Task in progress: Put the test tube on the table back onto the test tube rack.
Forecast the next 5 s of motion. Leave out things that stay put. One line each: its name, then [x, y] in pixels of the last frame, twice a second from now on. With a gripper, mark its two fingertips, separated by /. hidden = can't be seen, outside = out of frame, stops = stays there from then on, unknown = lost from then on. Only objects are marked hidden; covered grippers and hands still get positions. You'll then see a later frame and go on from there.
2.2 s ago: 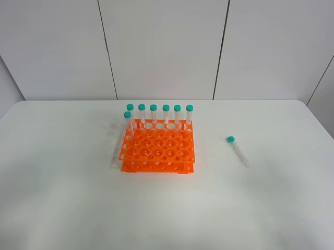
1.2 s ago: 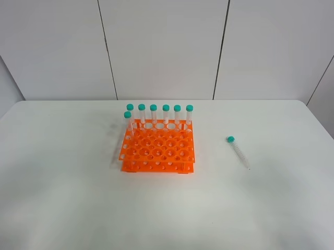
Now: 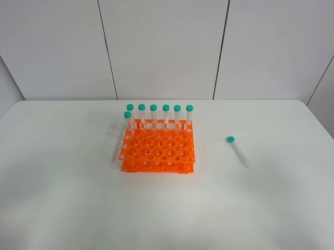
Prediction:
right gripper: outside [327, 188]/[333, 192] [281, 106]/[325, 105] [239, 133]/[271, 124] [237, 157]/[266, 146] [227, 163]/[254, 154] [227, 163]/[254, 156] [230, 162]/[256, 156] [232, 160]/[258, 156] stops

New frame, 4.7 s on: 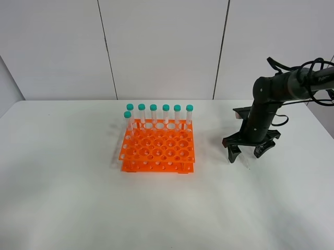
clear test tube with teal cap: [239, 152] [239, 152] [239, 152] [241, 150] [241, 136] [224, 99] [165, 65] [107, 51] [78, 73] [64, 104] [111, 113]
right gripper: [232, 162]/[257, 157] [233, 162]/[256, 157] [241, 161]/[250, 159] [243, 159]/[251, 157] [244, 146]/[250, 145] [226, 110]/[233, 109] [168, 80]/[175, 79] [112, 69]/[118, 67] [88, 87]/[91, 83] [71, 121]/[75, 115] [115, 133]/[124, 125]

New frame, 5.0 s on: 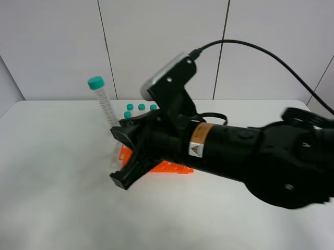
clear test tube with teal cap: [108, 109] [154, 148] [168, 164] [175, 165] [181, 167] stops
left gripper: outside outside outside outside outside outside outside outside [113, 167]/[103, 139] [143, 152]/[131, 129] [179, 163]/[162, 139]
right gripper: [112, 130]/[120, 122] [157, 168]/[164, 158] [171, 184]/[178, 174] [178, 186]/[185, 176] [183, 188]/[190, 178] stops

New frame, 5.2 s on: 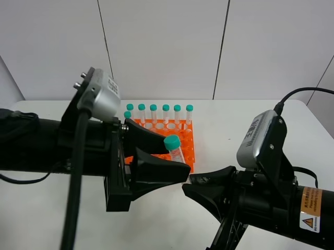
clear test tube with teal cap: [181, 167] [181, 167] [181, 167] [181, 166] [179, 163] [174, 157] [170, 152] [171, 153] [172, 154] [173, 155] [174, 156]
left gripper: [189, 173]/[170, 146] [199, 160]/[181, 135] [199, 150]/[186, 131] [196, 145]/[190, 133] [195, 142]/[188, 131] [189, 136]/[182, 126] [185, 132]/[177, 122] [186, 133]/[179, 123] [187, 134]/[179, 124] stops
right gripper: [183, 188]/[190, 178] [183, 188]/[190, 178] [183, 188]/[190, 178] [183, 188]/[190, 177] [181, 190]/[192, 175] [185, 196]/[201, 175] [213, 186]/[225, 170] [261, 157]/[265, 147] [287, 136]/[295, 131] [315, 160]/[327, 158] outside

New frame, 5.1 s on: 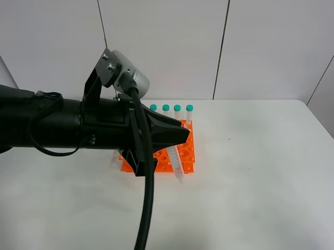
clear test tube with teal cap: [174, 156] [176, 159] [177, 160] [177, 160] [177, 160] [177, 160] [177, 160] [176, 159] [165, 144] [142, 116] [142, 114]
left gripper: [189, 135]/[182, 126] [191, 138]/[184, 128] [192, 139]/[185, 128] [192, 139]/[185, 128] [192, 139]/[185, 128] [192, 139]/[185, 128] [192, 139]/[185, 128] [192, 139]/[185, 128] [179, 126]/[172, 116] [152, 95]/[143, 90] [149, 96]/[142, 93]

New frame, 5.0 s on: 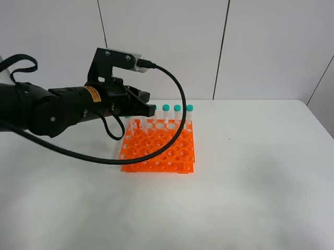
clear test tube with teal cap: [142, 114] [142, 107] [140, 111] [140, 111] [142, 113] [143, 116] [143, 115] [141, 114] [142, 118] [142, 122] [142, 126]
left gripper: [149, 96]/[142, 93] [149, 92]/[143, 88] [147, 96]/[142, 92] [147, 95]/[142, 91] [149, 97]/[144, 93] [150, 99]/[145, 95] [150, 98]/[145, 93] [148, 96]/[143, 92] [149, 100]/[144, 96] [149, 105]/[144, 101] [149, 108]/[145, 104]

